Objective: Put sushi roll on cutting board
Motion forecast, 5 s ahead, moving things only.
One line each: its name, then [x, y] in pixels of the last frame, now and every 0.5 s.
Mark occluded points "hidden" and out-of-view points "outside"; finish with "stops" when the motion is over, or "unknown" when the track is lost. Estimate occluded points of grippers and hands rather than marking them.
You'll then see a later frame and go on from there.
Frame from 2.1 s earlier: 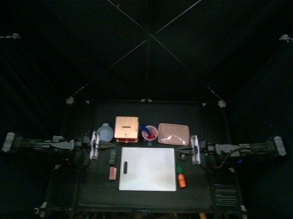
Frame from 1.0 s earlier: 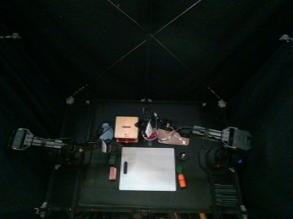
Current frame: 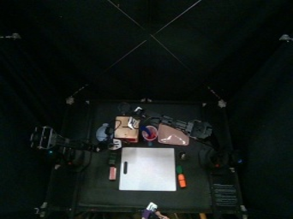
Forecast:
wooden drawer with red front: [126, 135] [126, 135] [126, 135] [126, 140] [126, 145] stops
robot's left gripper: [125, 143] [126, 142] [126, 145] [126, 152] [125, 156] [125, 157] [126, 158] [122, 156] [121, 152] [118, 149] [117, 147]
robot's right gripper: [129, 121] [130, 121] [130, 121] [130, 121] [130, 122] [130, 121] [130, 122] [130, 124] [135, 150] [155, 168] [178, 181]

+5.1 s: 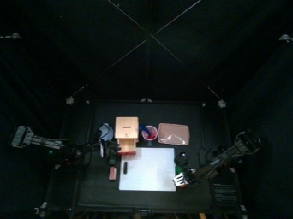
orange toy carrot: [181, 177] [181, 177] [177, 176] [148, 152] [130, 140] [128, 146] [129, 148] [129, 148] [128, 148] [127, 147] [127, 146]
robot's left gripper: [117, 147] [117, 146] [116, 146] [116, 146] [115, 145] [115, 146] [115, 152] [116, 157] stops
robot's right gripper: [180, 179] [180, 177] [175, 175] [143, 148] [128, 142] [128, 143] [133, 144] [128, 148] [123, 152] [128, 146] [129, 143]

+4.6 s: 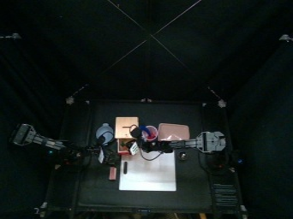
robot's left gripper: [115, 156] [115, 156] [115, 156] [115, 156] [114, 156] [114, 155] [114, 154] [119, 156] [122, 158] [123, 158] [124, 154]
robot's right gripper: [128, 145] [128, 143] [125, 145] [125, 145] [123, 147] [132, 143] [133, 141] [128, 127] [129, 113] [131, 112] [134, 116]

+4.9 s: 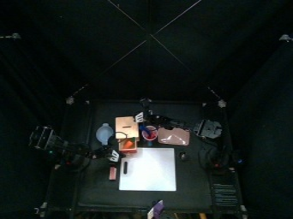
wooden drawer with red front: [128, 145] [127, 141] [126, 138] [125, 135] stops
robot's left gripper: [124, 155] [123, 150] [123, 143] [122, 140] [121, 143] [120, 146] [120, 150] [118, 149] [113, 153] [112, 150] [111, 150]
robot's right gripper: [134, 116] [134, 116] [134, 117] [134, 117] [135, 114] [139, 116] [146, 136] [140, 155] stops

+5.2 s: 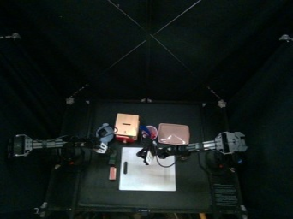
dark green sushi roll: [112, 157] [112, 157] [112, 157] [118, 156] [124, 155] [130, 155] [139, 160] [146, 165] stops
robot's left gripper: [111, 152] [111, 153] [114, 156] [115, 156] [117, 153] [129, 156] [140, 162] [145, 163] [146, 161] [142, 159] [137, 155]
robot's right gripper: [140, 155] [140, 155] [140, 155] [140, 155] [142, 156] [152, 159] [158, 158] [159, 158] [159, 159] [161, 157] [162, 142]

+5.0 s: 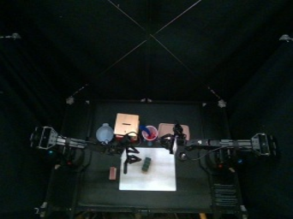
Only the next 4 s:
robot's left gripper: [137, 155] [132, 152] [130, 152] stops
robot's right gripper: [162, 142] [156, 131] [152, 129] [153, 126] [152, 120] [153, 124] [152, 129] stops

